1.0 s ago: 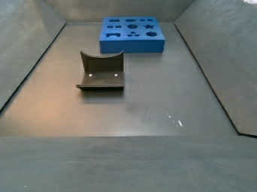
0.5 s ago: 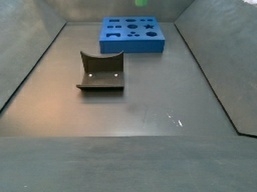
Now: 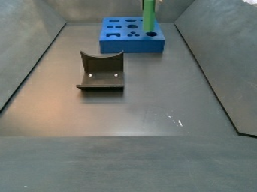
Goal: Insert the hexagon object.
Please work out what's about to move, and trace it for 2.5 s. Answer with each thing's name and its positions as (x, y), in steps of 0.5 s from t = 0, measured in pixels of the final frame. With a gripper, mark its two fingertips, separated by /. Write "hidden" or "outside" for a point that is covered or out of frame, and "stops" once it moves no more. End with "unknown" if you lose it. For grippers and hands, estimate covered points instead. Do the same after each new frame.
green hexagonal peg: (149, 14) (151, 18) (154, 21) (157, 27) (153, 30) (154, 31)
robot gripper: (142, 10)/(156, 11) (145, 14)/(159, 15) (147, 16)/(161, 18) (151, 22)/(164, 25) (147, 26)/(160, 29) (148, 26)/(161, 30)

